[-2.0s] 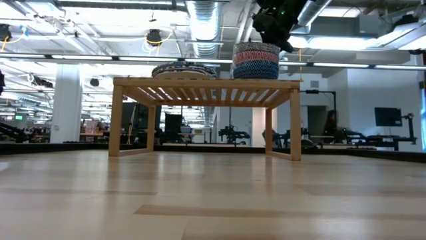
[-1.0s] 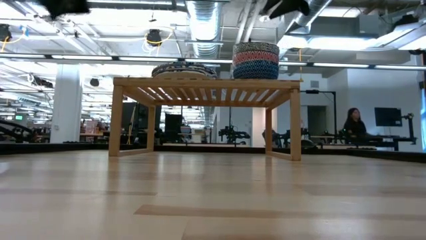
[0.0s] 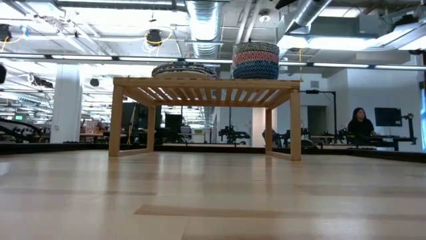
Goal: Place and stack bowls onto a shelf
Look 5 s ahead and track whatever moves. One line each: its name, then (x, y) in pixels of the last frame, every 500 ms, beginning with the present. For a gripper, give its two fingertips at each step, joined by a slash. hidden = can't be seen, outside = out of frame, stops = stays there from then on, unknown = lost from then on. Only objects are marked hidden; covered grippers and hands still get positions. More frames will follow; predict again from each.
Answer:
orange bowl with teal interior: hidden hidden (156, 0) (208, 1) (242, 17) (251, 32) (251, 35) (251, 33) (252, 43) (253, 52) (250, 50)
robot's left gripper: outside outside (131, 20)/(131, 20) (200, 5)/(200, 5) (236, 29)/(236, 29) (237, 40)/(237, 40) (237, 42)/(237, 41) (237, 41)/(238, 41) (239, 40)/(240, 39) (238, 40)/(242, 37) (228, 47)/(234, 44)
robot's right gripper: (270, 1)/(276, 9) outside/(278, 7) outside outside outside/(298, 1) outside/(271, 5) (260, 8)/(266, 14) (254, 6)/(259, 13) (259, 15)/(265, 21) (265, 23)/(271, 28) (252, 35)/(257, 39)

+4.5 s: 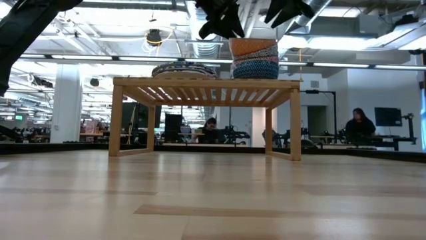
robot's left gripper: (238, 40)/(242, 37) (228, 47)/(234, 44) (226, 49)/(232, 45) (223, 39)/(227, 36) (226, 45)/(230, 42) (232, 45)/(237, 42) (233, 45)/(238, 41) (228, 19)/(233, 15) outside outside (129, 29)/(129, 29)
robot's right gripper: (265, 23)/(271, 28) (252, 35)/(257, 39) (259, 37)/(263, 40) (270, 42)/(275, 46) (271, 40)/(275, 44) (275, 53)/(280, 57) (275, 57)/(279, 60) (281, 33)/(285, 37) outside outside/(307, 0) outside

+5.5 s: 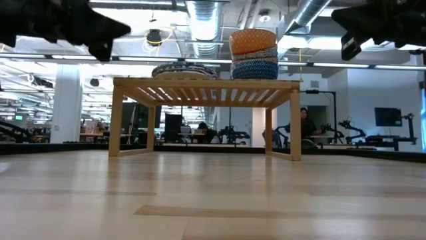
robot's left gripper: (129, 29)/(129, 29) (108, 34)/(108, 34) (106, 48)/(106, 48) (100, 63)/(100, 63) (102, 71)/(102, 71) (102, 79)/(102, 79) stops
robot's right gripper: (332, 16)/(332, 16) (338, 38)/(337, 38) (341, 48)/(340, 48) (341, 55)/(340, 55) (343, 52)/(342, 54) (343, 55)/(341, 57) stops

